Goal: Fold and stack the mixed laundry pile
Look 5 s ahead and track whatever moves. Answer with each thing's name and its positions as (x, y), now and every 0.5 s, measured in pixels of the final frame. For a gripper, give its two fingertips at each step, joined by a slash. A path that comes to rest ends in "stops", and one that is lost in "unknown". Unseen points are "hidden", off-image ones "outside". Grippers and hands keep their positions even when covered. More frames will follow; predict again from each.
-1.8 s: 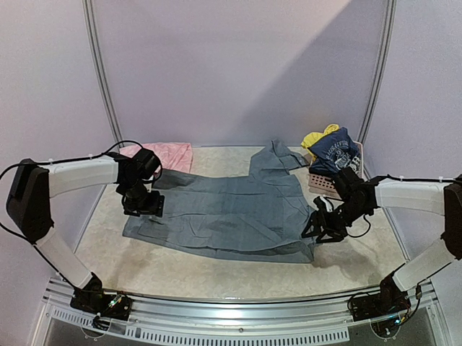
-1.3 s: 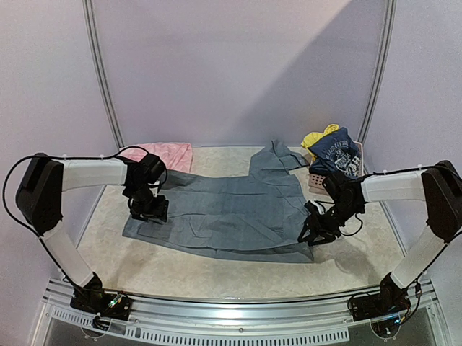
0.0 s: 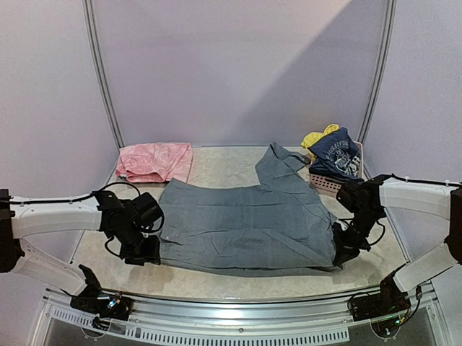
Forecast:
grey long-sleeved shirt: (250, 226) (250, 226) (250, 226) (250, 227) (248, 231) (245, 243) stops
robot's left gripper: (144, 264)/(160, 263) (141, 234)/(163, 234) (159, 207)/(178, 208) (170, 225)/(187, 227) (161, 238)/(178, 239) (149, 252)/(166, 253) (147, 223)/(166, 225) (135, 191)/(157, 193) (122, 176)/(149, 174) (128, 179)/(150, 177) (144, 185)/(160, 184)
robot's right gripper: (335, 264)/(335, 264) (327, 231)/(341, 234) (305, 200)/(318, 203) (294, 217)/(304, 219) (297, 232)/(307, 234) (307, 247)/(317, 249) (303, 213)/(314, 215) (304, 183)/(317, 185) (310, 176)/(323, 178) (310, 179)/(323, 180) (311, 181)/(324, 183)

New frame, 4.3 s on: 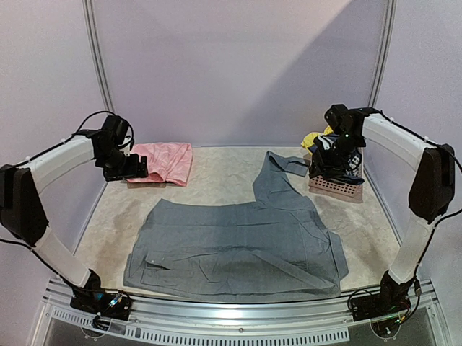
robot's left gripper: (122, 178)/(147, 175) (139, 184)/(157, 183) (148, 192)/(161, 192) (157, 201)/(166, 201) (163, 202)/(163, 202) stops
robot's right gripper: (310, 177)/(323, 178) (311, 180)/(324, 181) (312, 184)/(326, 185) (310, 181)/(323, 183) (300, 185)/(312, 186) (290, 178)/(301, 179) (286, 180)/(293, 180) (284, 182)/(291, 181) (283, 182)/(292, 180) (287, 183)/(290, 183) (288, 183)/(288, 183)

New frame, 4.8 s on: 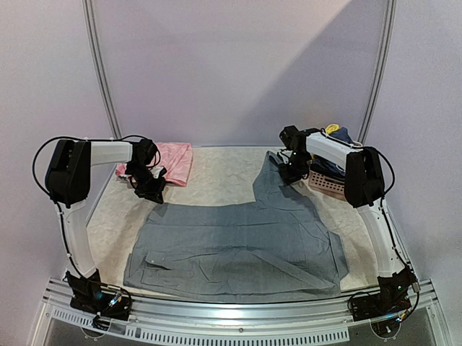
grey long-sleeved shirt: (243, 244) (243, 243) (243, 243) (243, 244) (243, 252) stops
robot's left gripper: (162, 202)/(162, 202) (162, 199)/(162, 199) (158, 196)/(158, 196) (153, 206)/(153, 206) (154, 221)/(154, 221) (147, 227)/(151, 228) (137, 217)/(149, 217) (121, 202)/(148, 199) (121, 202)/(148, 200) (128, 202)/(152, 200) (134, 197)/(158, 196)
robot's right gripper: (288, 183)/(288, 183) (290, 170)/(290, 170) (293, 166)/(293, 166) (305, 175)/(305, 175) (314, 202)/(314, 202) (314, 223)/(314, 223) (311, 232)/(315, 231) (306, 213)/(322, 210) (312, 173)/(334, 179) (301, 180)/(319, 187) (299, 188)/(314, 193)

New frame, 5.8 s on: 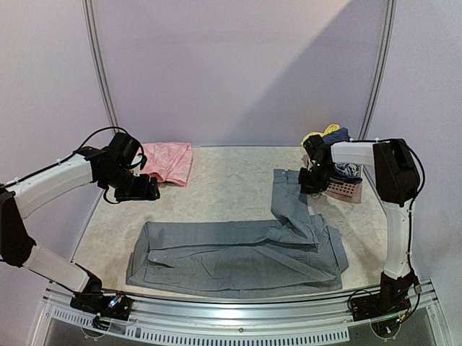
grey long-sleeved shirt: (243, 253) (242, 253) (241, 253) (240, 254) (240, 254) (240, 254) (240, 254) (239, 254) (238, 257) stops
robot's left gripper: (136, 197)/(160, 197) (137, 197)/(160, 196) (140, 198)/(163, 197) (146, 194)/(168, 193) (147, 193)/(169, 193) (149, 191)/(171, 191) (151, 187)/(173, 187) (157, 186)/(179, 185) (162, 191)/(182, 190) (213, 219)/(227, 221) (238, 239)/(247, 245)
robot's right gripper: (301, 192)/(306, 193) (298, 191)/(298, 191) (278, 201)/(278, 201) (273, 185)/(286, 185) (283, 194)/(297, 193) (281, 197)/(287, 198) (284, 197)/(284, 197) (261, 179)/(261, 179) (232, 226)/(233, 225) (263, 256)/(263, 256) (284, 277)/(284, 277)

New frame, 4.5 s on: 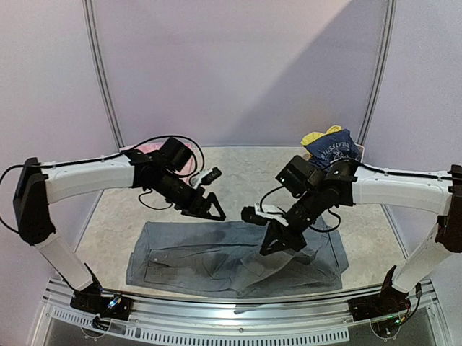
robot's left gripper: (210, 217)/(225, 218) (236, 237)/(246, 244) (241, 254)/(249, 259) (246, 274)/(255, 282) (251, 278)/(258, 283) (248, 278)/(248, 278) (240, 270)/(241, 271) (241, 274)/(241, 275) (241, 235)/(241, 235) (238, 211)/(238, 211) (220, 198)/(220, 198)
robot's right gripper: (262, 254)/(262, 253) (283, 277)/(283, 277) (280, 270)/(286, 252) (286, 236)/(300, 215) (283, 233)/(298, 214) (284, 229)/(300, 210) (282, 218)/(300, 203) (280, 217)/(295, 205) (273, 225)/(280, 220) (271, 241)/(274, 238) (275, 238)/(279, 236)

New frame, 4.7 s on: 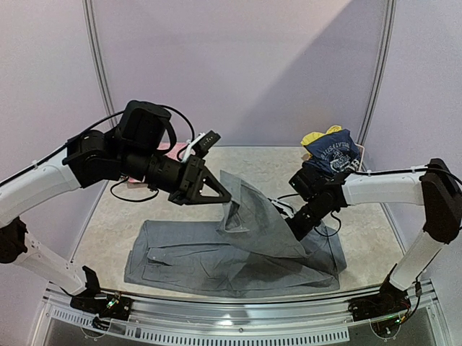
grey long-sleeved shirt: (236, 252) (236, 254) (235, 255) (235, 256) (235, 257) (235, 257) (235, 257) (235, 257) (235, 257) (232, 256) (217, 254)
robot's left gripper: (230, 198)/(230, 198) (219, 200)/(219, 200) (205, 207)/(205, 207) (191, 216)/(191, 216) (182, 228)/(182, 228) (178, 237)/(179, 237) (156, 220)/(172, 218) (195, 212)/(209, 214) (210, 223)/(221, 227) (205, 235)/(214, 239) (182, 243)/(191, 246)
robot's right gripper: (274, 246)/(277, 244) (280, 226)/(286, 224) (292, 213)/(300, 211) (293, 213)/(301, 210) (291, 214)/(299, 211) (294, 219)/(302, 216) (299, 218)/(307, 215) (289, 226)/(295, 222) (290, 245)/(296, 241) (289, 256)/(296, 253) (266, 235)/(273, 233)

